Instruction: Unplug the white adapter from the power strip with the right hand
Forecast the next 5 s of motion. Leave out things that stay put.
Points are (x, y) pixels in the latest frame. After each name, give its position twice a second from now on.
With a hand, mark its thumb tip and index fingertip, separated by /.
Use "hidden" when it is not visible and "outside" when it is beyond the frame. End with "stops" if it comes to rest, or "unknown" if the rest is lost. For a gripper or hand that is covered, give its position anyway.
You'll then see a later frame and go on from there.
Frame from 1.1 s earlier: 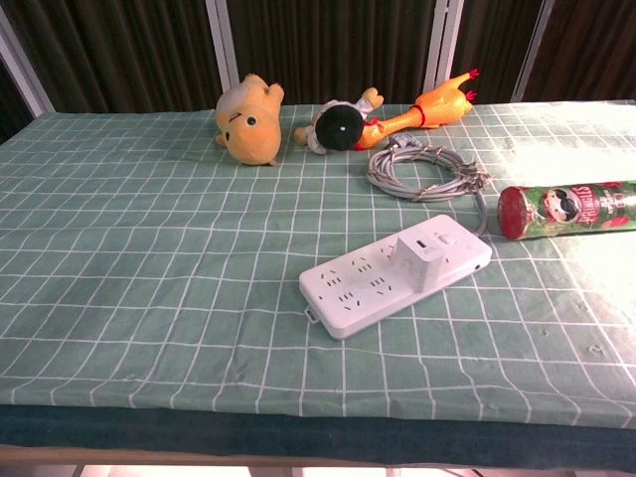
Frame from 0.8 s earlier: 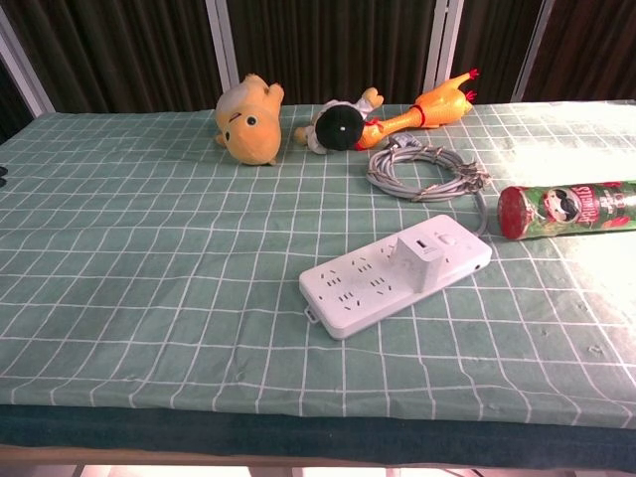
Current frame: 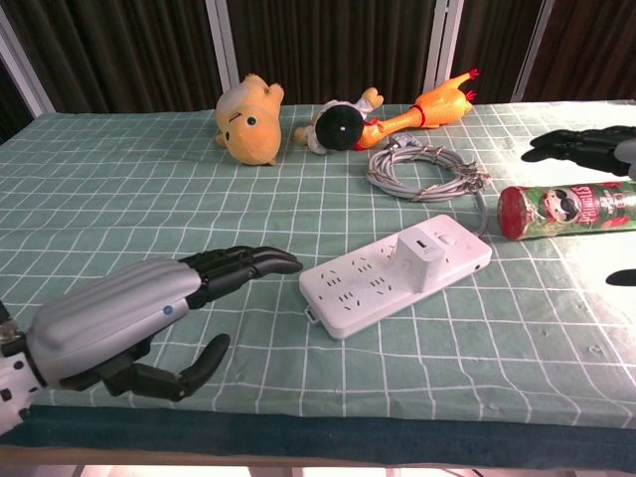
white adapter: (417, 260) (417, 260) (417, 260) (420, 259) (422, 255) (422, 256) (421, 256) (420, 252) (416, 244) (444, 231) (559, 231)
left robot hand: (226, 337)/(302, 267) (309, 346)/(378, 290) (309, 346)/(371, 297) (316, 354)/(378, 308) (320, 350)/(381, 304) (317, 351)/(379, 307) (318, 353)/(380, 309) (319, 352)/(380, 307) (315, 354)/(377, 309) (313, 352)/(376, 306) (306, 322)/(369, 272)
right robot hand: (606, 280)/(522, 158) (542, 291)/(464, 186) (507, 309)/(429, 208) (477, 312)/(405, 215) (443, 307)/(378, 215) (427, 298)/(378, 232) (421, 289)/(387, 246) (419, 284)/(393, 249) (415, 277)/(391, 243) (437, 268)/(419, 234) (557, 268)/(530, 237)

